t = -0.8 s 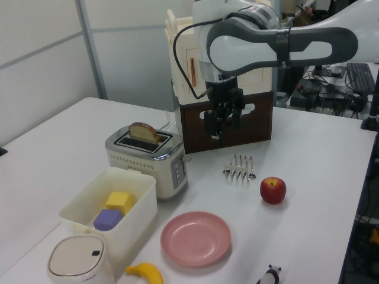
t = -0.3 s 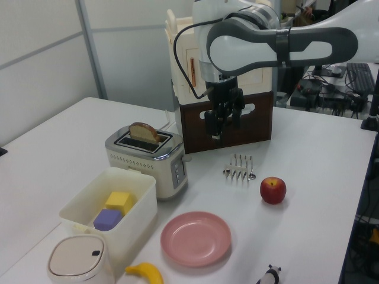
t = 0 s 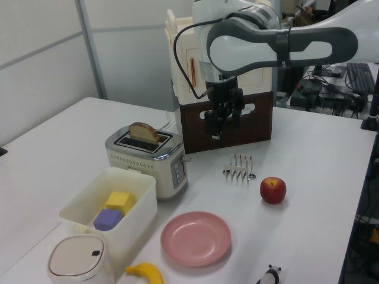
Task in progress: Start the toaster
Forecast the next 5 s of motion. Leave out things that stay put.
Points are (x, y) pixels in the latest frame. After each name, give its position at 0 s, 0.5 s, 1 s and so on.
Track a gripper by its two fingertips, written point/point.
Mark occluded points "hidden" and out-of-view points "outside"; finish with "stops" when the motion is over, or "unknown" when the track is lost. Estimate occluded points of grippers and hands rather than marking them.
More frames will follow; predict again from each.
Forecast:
toaster lever: (187, 159) (187, 159) (187, 159) (187, 159) (187, 159) (187, 159) (187, 159) (187, 163) (187, 166) (188, 171) (187, 159)
slice of bread: (144, 136) (144, 136) (144, 136) (144, 136) (144, 136) (144, 136) (145, 136) (145, 139) (146, 141) (148, 145) (144, 136)
gripper: (236, 127)/(220, 144) (236, 128)/(220, 145) (238, 144)/(224, 162) (238, 153)/(224, 172) (237, 154)/(224, 173) (226, 157)/(218, 169) (201, 154)/(201, 154) (189, 151)/(189, 151) (188, 163)/(188, 163) (190, 170)/(190, 170) (187, 151)/(187, 151)

